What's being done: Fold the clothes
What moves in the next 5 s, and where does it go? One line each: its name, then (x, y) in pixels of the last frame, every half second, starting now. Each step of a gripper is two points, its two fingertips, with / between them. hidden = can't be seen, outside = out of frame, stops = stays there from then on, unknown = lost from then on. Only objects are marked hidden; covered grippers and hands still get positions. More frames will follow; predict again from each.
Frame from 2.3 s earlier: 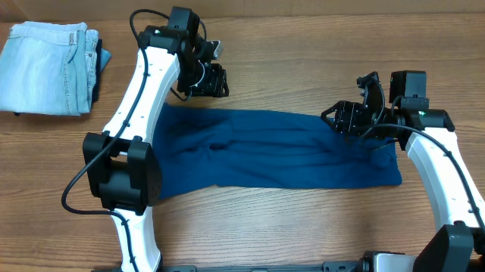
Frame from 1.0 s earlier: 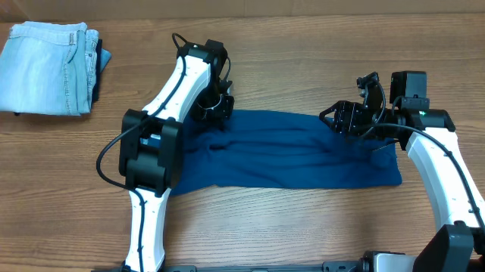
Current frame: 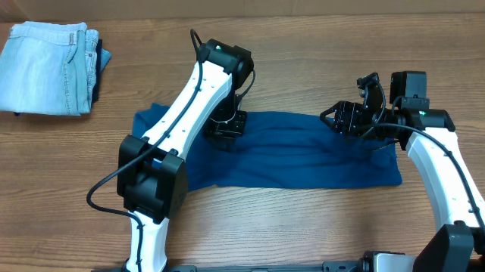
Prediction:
robot's left gripper: (217, 146)/(228, 148) (187, 120)/(209, 121) (194, 129)/(213, 126) (205, 144)/(205, 144) (181, 123)/(188, 121) (186, 127)/(191, 126) (199, 151)/(200, 150) (181, 138)/(190, 138) (176, 130)/(197, 133) (193, 142)/(201, 144) (198, 158)/(198, 158)

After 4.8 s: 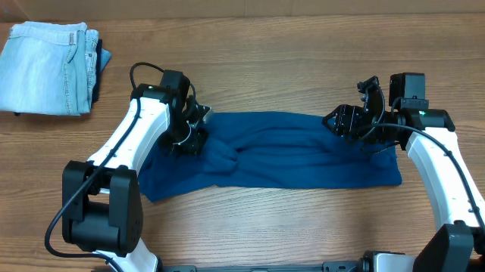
robot's left gripper: (198, 154)/(198, 154) (200, 167)/(204, 168) (198, 159)/(208, 162) (192, 136)/(205, 135) (154, 130)/(173, 123) (148, 133)/(167, 124) (159, 133)/(173, 126) (160, 118)/(170, 114) (161, 127)/(170, 123) (163, 134)/(168, 132) (159, 113)/(159, 113)
robot's right gripper: (323, 122)/(342, 127) (323, 121)/(342, 127) (323, 120)/(344, 126) (320, 122)/(341, 128) (323, 119)/(346, 126) (323, 119)/(346, 127) (323, 121)/(346, 129) (323, 121)/(346, 129) (324, 121)/(346, 129) (324, 121)/(347, 129) (346, 116)/(367, 128)

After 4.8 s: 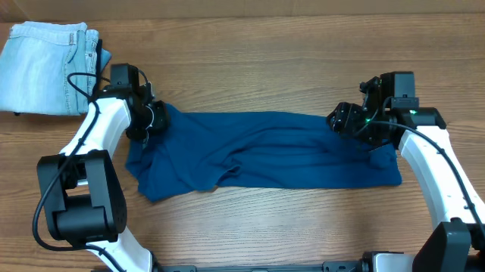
robot's left gripper: (165, 125)/(165, 125) (153, 110)/(154, 110) stops
robot's right gripper: (329, 120)/(351, 129) (360, 120)/(379, 136) (362, 128)/(380, 145) (365, 139)/(379, 160) (378, 139)/(396, 158) (372, 139)/(385, 155) (376, 135)/(387, 147) (368, 135)/(377, 143) (383, 124)/(383, 124) (393, 108)/(394, 109) (387, 111)/(393, 118)

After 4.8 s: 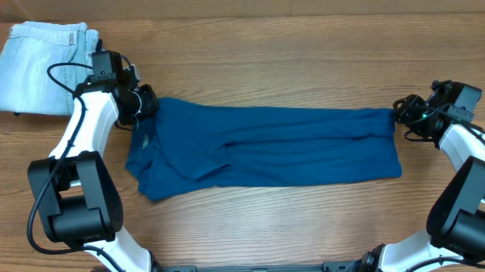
robot's left gripper: (153, 109)/(155, 108) (153, 110)/(155, 109) (154, 111)/(155, 110) (154, 111)/(156, 110) (154, 111)/(156, 110) (152, 95)/(158, 92) (161, 77)/(169, 75) (206, 86)/(219, 88) (253, 113)/(259, 117) (273, 125)/(277, 128) (271, 137)/(274, 138)
robot's right gripper: (394, 104)/(404, 113) (374, 115)/(376, 118) (388, 134)/(388, 134) (399, 137)/(406, 146) (357, 101)/(365, 107) (347, 118)/(352, 122) (349, 133)/(355, 137) (354, 128)/(363, 135) stops

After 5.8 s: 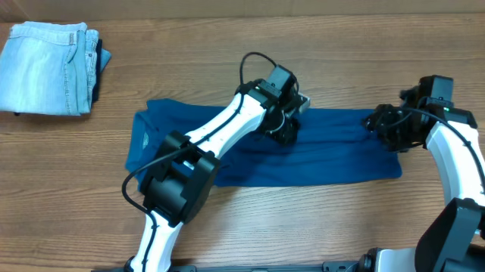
robot's left gripper: (287, 135)/(295, 139) (282, 116)/(291, 121) (270, 120)/(278, 123) (270, 120)/(279, 123) (270, 120)/(279, 123) (271, 120)/(279, 123) (268, 122)/(279, 126) (198, 100)/(218, 97) (147, 136)/(163, 125) (167, 146)/(176, 138) (160, 147)/(162, 145)
robot's right gripper: (362, 123)/(378, 136) (380, 126)/(397, 142) (375, 128)/(389, 140) (375, 130)/(380, 136) (392, 138)/(392, 138) (402, 139)/(411, 146) (395, 127)/(406, 135) (369, 120)/(382, 129) (365, 117)/(378, 127) stops

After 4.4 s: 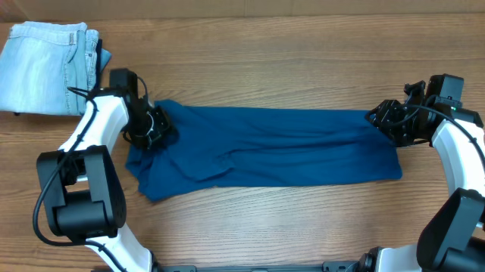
blue t-shirt: (256, 147) (252, 147) (244, 147) (244, 147) (244, 147) (244, 147) (244, 147) (252, 145) (281, 138) stops
robot's left gripper: (164, 144)/(177, 134) (166, 146)/(168, 145) (149, 148)/(151, 146) (146, 140)/(154, 132) (145, 122)/(155, 115) (207, 105)/(214, 105) (193, 71)/(208, 74) (189, 73)/(205, 75) (187, 74)/(205, 77) (126, 105)/(155, 96) (122, 115)/(148, 99)
robot's right gripper: (365, 116)/(377, 126) (365, 118)/(377, 128) (365, 118)/(377, 128) (368, 114)/(383, 126) (352, 121)/(365, 130) (330, 132)/(336, 135) (330, 136)/(331, 137) (340, 125)/(342, 126) (365, 115)/(373, 120) (351, 92)/(369, 101) (352, 97)/(371, 112)

